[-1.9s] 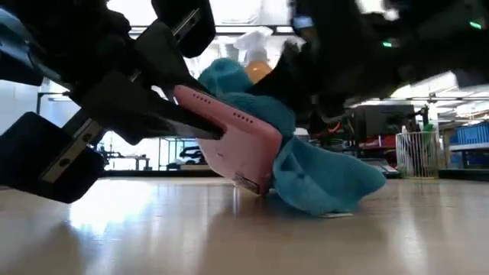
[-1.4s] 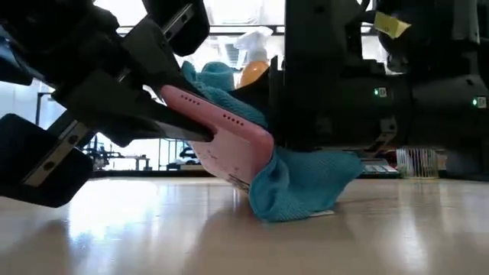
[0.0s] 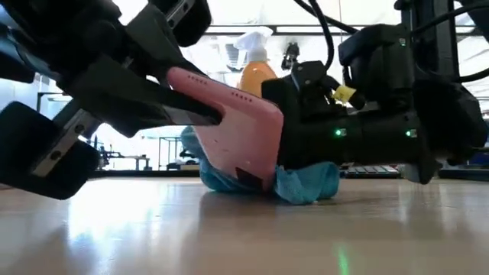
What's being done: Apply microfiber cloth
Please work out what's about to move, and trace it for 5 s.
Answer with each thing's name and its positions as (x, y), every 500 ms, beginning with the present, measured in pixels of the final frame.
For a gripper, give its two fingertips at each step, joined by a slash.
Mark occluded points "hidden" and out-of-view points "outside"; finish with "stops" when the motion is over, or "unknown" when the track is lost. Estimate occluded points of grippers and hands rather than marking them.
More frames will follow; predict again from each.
pink smartphone: (231, 127) (228, 122) (230, 140) (238, 132) (233, 131) (228, 134) (228, 145) (229, 136) (232, 143) (233, 148) (234, 112)
blue microfiber cloth: (262, 167) (229, 150) (222, 153) (254, 168) (278, 157) (297, 152) (297, 170) (283, 178) (308, 160) (353, 140) (356, 139)
left gripper: (222, 118)/(225, 94) (219, 113)/(222, 89) (224, 137)/(228, 113) (228, 123)/(231, 99) (222, 123)/(225, 99) (219, 128)/(222, 104) (224, 144)/(227, 121) (224, 131)/(227, 108) (230, 141)/(233, 119) (232, 150)/(237, 130) (228, 115)/(232, 90)
right gripper: (225, 141)/(231, 149) (202, 102)/(208, 111) (206, 119)/(214, 127) (233, 158)/(240, 165) (248, 119)/(255, 129) (258, 98)/(265, 109) (248, 146)/(255, 154) (243, 165)/(251, 172) (263, 120)/(270, 127) (336, 71)/(345, 77) (332, 77)/(339, 82)

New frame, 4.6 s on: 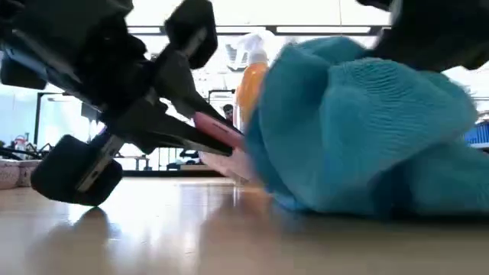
pink smartphone: (233, 148) (234, 103) (224, 93) (223, 84) (229, 66) (231, 66) (227, 72) (228, 84) (229, 86) (228, 85) (221, 95)
blue microfiber cloth: (363, 136) (354, 140) (325, 129) (312, 145) (328, 156) (322, 136) (272, 108) (262, 127) (268, 145) (300, 148) (311, 141)
left gripper: (232, 152)/(238, 131) (227, 106)/(231, 80) (215, 99)/(221, 72) (212, 87)/(218, 62) (215, 67)/(219, 36) (219, 69)/(222, 35) (216, 74)/(219, 41) (217, 87)/(220, 54) (216, 88)/(220, 57) (220, 75)/(221, 49) (224, 66)/(219, 53)
right gripper: (353, 61)/(363, 67) (326, 81)/(333, 85) (274, 75)/(282, 80) (279, 104)/(288, 110) (310, 127)/(317, 131) (303, 87)/(310, 91) (253, 34)/(260, 39) (229, 63)/(237, 69) (240, 94)/(248, 99) (290, 108)/(298, 111) (296, 105)/(303, 107)

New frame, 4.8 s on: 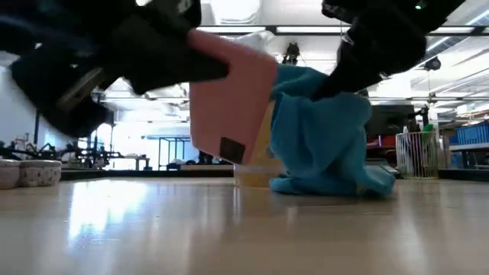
pink smartphone: (229, 95) (209, 97) (187, 119) (168, 126) (170, 111) (187, 92) (191, 91) (193, 89) (187, 76) (183, 63) (183, 53)
blue microfiber cloth: (322, 137) (293, 147) (233, 144) (193, 134) (172, 130) (157, 132) (215, 130) (236, 95) (188, 113) (198, 85) (206, 72)
left gripper: (228, 70)/(225, 50) (218, 59)/(209, 58) (189, 83)/(181, 86) (169, 91)/(162, 93) (169, 80)/(163, 80) (182, 67)/(176, 65) (191, 60)/(184, 61) (196, 53)/(189, 55) (193, 42)/(187, 41) (189, 37)/(183, 35) (188, 33)/(182, 30)
right gripper: (310, 99)/(317, 100) (274, 114)/(281, 117) (217, 104)/(224, 108) (185, 86)/(192, 91) (166, 78)/(173, 83) (151, 80)/(157, 86) (207, 69)/(215, 73) (202, 46)/(210, 49) (170, 76)/(177, 78) (179, 36)/(187, 40) (183, 25)/(191, 29)

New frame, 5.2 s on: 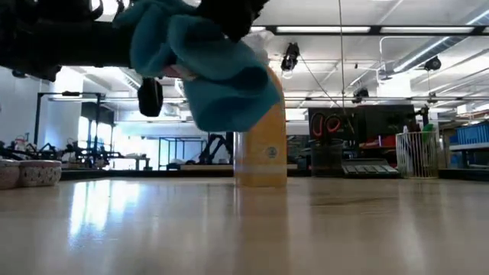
pink smartphone: (183, 50) (155, 28) (134, 13) (111, 5) (105, 7) (138, 26) (153, 21) (151, 19) (154, 50) (174, 66) (191, 92)
blue microfiber cloth: (206, 63) (170, 77) (160, 58) (189, 10) (215, 5) (208, 9) (189, 17) (167, 123) (153, 164) (152, 162) (162, 170)
left gripper: (187, 32)/(182, 28) (161, 14)/(157, 11) (144, 4)/(140, 0) (136, 3)/(130, 0) (132, 2)/(125, 0) (149, 10)/(144, 5) (160, 6)/(155, 2) (165, 1)/(158, 0) (173, 6)/(166, 9) (180, 19)/(174, 24) (194, 51)/(185, 51)
right gripper: (183, 15)/(192, 19) outside outside outside outside outside outside (186, 116)/(194, 121) (180, 147)/(188, 154) (185, 125)/(208, 127) (223, 104)/(247, 108)

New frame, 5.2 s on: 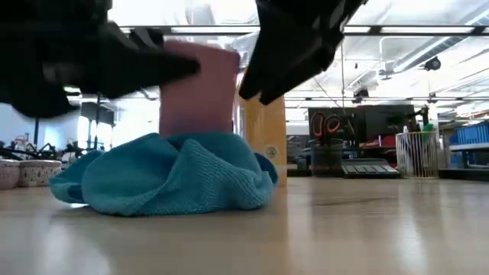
pink smartphone: (197, 103) (188, 119) (171, 147) (160, 179) (159, 183) (163, 158) (159, 184) (126, 192) (92, 199) (92, 203) (140, 200)
blue microfiber cloth: (167, 175) (168, 178) (169, 181) (170, 183) (174, 184) (180, 185) (176, 186) (171, 184) (166, 182) (161, 179) (158, 176)
left gripper: (199, 66)/(189, 63) (165, 96)/(179, 87) (155, 133)/(176, 125) (182, 173)/(186, 170) (186, 176)/(191, 173) (147, 162)/(158, 157) (130, 178)/(155, 173) (120, 177)/(142, 172) (109, 176)/(130, 171) (98, 165)/(115, 163) (84, 137)/(98, 141)
right gripper: (241, 97)/(264, 103) (259, 119)/(269, 121) (256, 142)/(262, 144) (237, 161)/(244, 163) (186, 124)/(191, 128) (260, 127)/(265, 130) (245, 169)/(255, 174) (208, 166)/(219, 171) (171, 164)/(183, 168) (158, 159)/(170, 163) (182, 150)/(192, 154)

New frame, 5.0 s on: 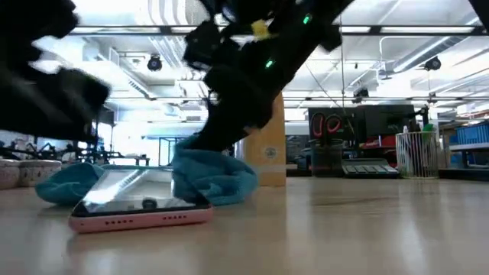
pink smartphone: (140, 200) (158, 203) (98, 201) (109, 196) (120, 192) (125, 190) (128, 189) (130, 190) (139, 193) (158, 194) (166, 193)
blue microfiber cloth: (158, 176) (173, 173) (170, 180) (169, 177) (168, 175) (170, 173) (173, 170) (174, 172) (174, 177) (180, 177) (187, 176)
left gripper: (84, 137)/(98, 141) (170, 186)/(185, 178) (147, 163)/(165, 154) (125, 184)/(142, 175) (102, 205)/(118, 197) (93, 205)/(108, 197) (86, 200)/(100, 191) (84, 196)/(96, 188) (97, 187)/(108, 180) (127, 171)/(139, 163) (149, 166)/(162, 154)
right gripper: (182, 150)/(192, 154) (203, 161)/(211, 167) (105, 186)/(111, 193) (109, 176)/(114, 184) (112, 167)/(118, 175) (108, 158)/(114, 166) (102, 150)/(108, 157) (94, 158)/(100, 164) (96, 179)/(103, 186) (115, 184)/(121, 190) (123, 186)/(131, 192)

